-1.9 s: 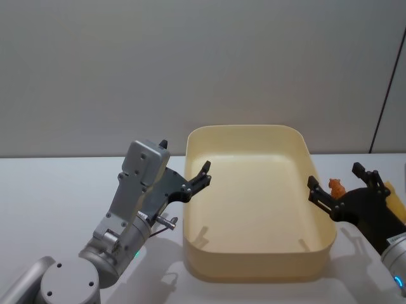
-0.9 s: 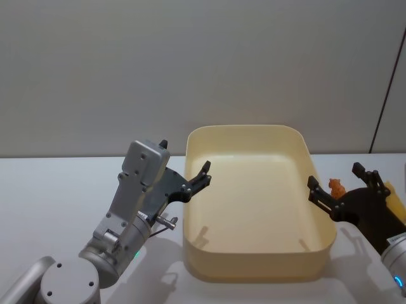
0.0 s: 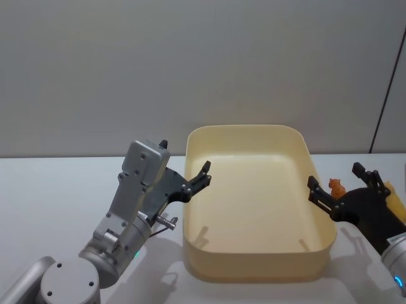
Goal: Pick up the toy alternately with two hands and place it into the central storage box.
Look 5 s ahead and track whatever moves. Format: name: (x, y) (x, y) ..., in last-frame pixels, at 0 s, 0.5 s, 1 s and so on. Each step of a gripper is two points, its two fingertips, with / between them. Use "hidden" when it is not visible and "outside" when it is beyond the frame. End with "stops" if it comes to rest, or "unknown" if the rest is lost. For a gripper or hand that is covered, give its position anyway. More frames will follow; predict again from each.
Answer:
yellow toy cow: (394, 206) (394, 206) (394, 206) (394, 206) (394, 206) (394, 206) (391, 205) (390, 202) (398, 188) (402, 164) (339, 171)
robot's right gripper: (311, 178)/(354, 164) (321, 182)/(364, 169) (360, 184)/(404, 173) (383, 196)/outside (390, 218)/outside (381, 217)/outside (369, 207)/(400, 199) (374, 203)/(388, 200) (397, 192)/outside (397, 168)/outside (343, 157)/(356, 151)

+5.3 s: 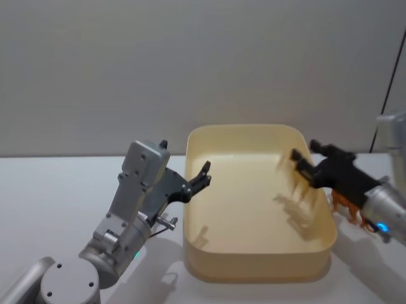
yellow toy cow: (297, 176) (271, 214) (252, 232) stops
orange toy tiger: (348, 203) (348, 203) (348, 203) (348, 203) (349, 203) (350, 202) (349, 202) (356, 202) (361, 193) (331, 170) (284, 206)
robot's right gripper: (293, 149)/(308, 141) (260, 148)/(288, 132) (308, 150)/(342, 135) (356, 176)/(392, 163) (360, 205)/(394, 191) (341, 211)/(373, 196) (334, 207)/(353, 197) (354, 208)/(364, 203) (364, 201)/(374, 195) (329, 178)/(338, 171) (283, 171)/(294, 162)

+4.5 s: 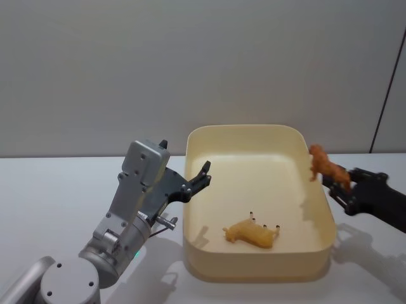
orange toy tiger: (329, 168) (281, 208) (281, 216) (280, 223) stops
black toy panther: hidden hidden hidden hidden hidden (145, 204) (145, 204) (144, 203) (142, 201) (148, 187) (154, 172)
robot's left gripper: (163, 144)/(204, 164) (163, 144)/(204, 164) (163, 144)/(204, 164) (162, 145)/(203, 164) (146, 156)/(188, 169) (137, 173)/(177, 185) (127, 189)/(165, 199) (123, 199)/(157, 206) (130, 202)/(149, 206) (128, 192)/(140, 195) (140, 171)/(152, 175)
robot's right gripper: (325, 175)/(334, 168) (280, 171)/(292, 161) (270, 171)/(294, 152) (314, 154)/(344, 135) (337, 145)/(369, 128) (343, 142)/(377, 125) stops

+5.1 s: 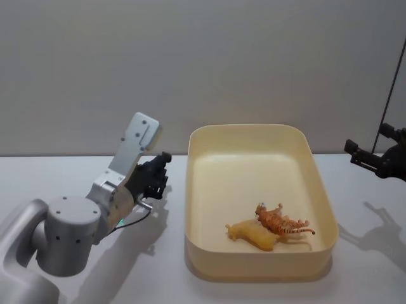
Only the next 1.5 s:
black toy panther: (155, 169) (177, 175) (200, 181) (222, 187)
robot's left gripper: (144, 168)/(156, 173) (172, 151)/(183, 160) (197, 135)/(205, 147) (211, 119)/(223, 150)

